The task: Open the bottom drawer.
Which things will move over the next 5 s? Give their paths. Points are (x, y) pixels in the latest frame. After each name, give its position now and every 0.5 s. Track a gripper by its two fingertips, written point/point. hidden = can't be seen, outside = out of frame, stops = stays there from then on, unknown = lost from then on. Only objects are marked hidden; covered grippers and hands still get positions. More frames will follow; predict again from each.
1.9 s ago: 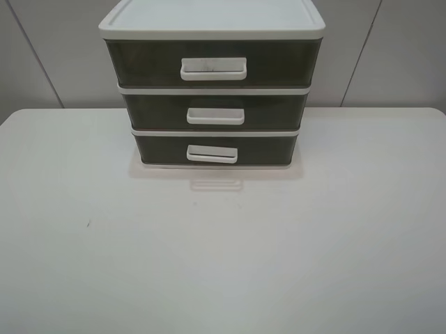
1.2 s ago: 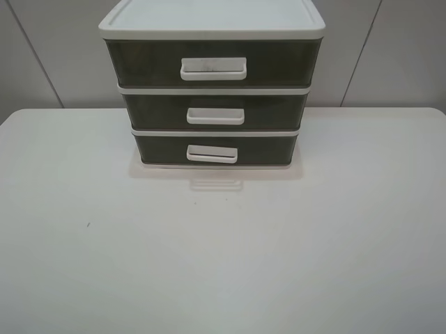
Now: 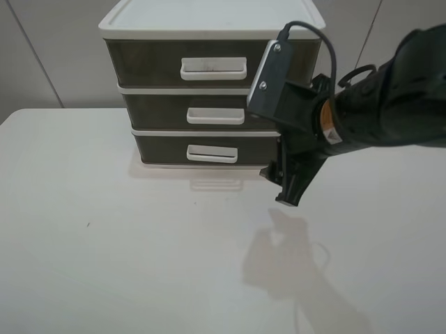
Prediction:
black robot gripper: (260, 173)/(262, 120) (245, 206)/(238, 160) (228, 219)/(220, 177) (210, 207)/(211, 164) (212, 199)/(214, 157) (217, 193)/(219, 152) (219, 191)/(222, 151) (218, 188)/(220, 148) (217, 177)/(220, 152) (218, 164)/(220, 157) (218, 166)/(219, 159)

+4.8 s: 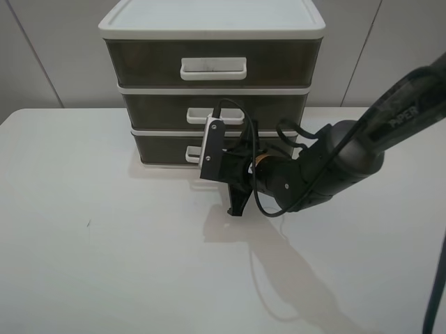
translucent brown drawer with white handle: (215, 150) (215, 153) (215, 156) (215, 160) (215, 165) (214, 170) (213, 173) (214, 176) stops
black robot gripper: (218, 164)/(220, 157) (218, 169)/(219, 162) (218, 175)/(218, 168) (218, 182)/(218, 175) (218, 193)/(219, 186) (216, 203)/(217, 195) (213, 211)/(214, 203) (215, 217)/(215, 209) (216, 231)/(217, 204) (214, 242)/(217, 190) (214, 211)/(234, 160)

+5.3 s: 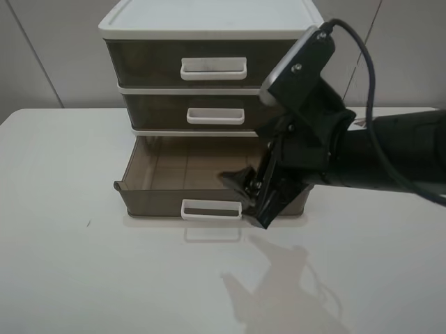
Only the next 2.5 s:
black robot gripper: (218, 176)/(255, 130) (301, 145)/(301, 129) outside outside outside outside

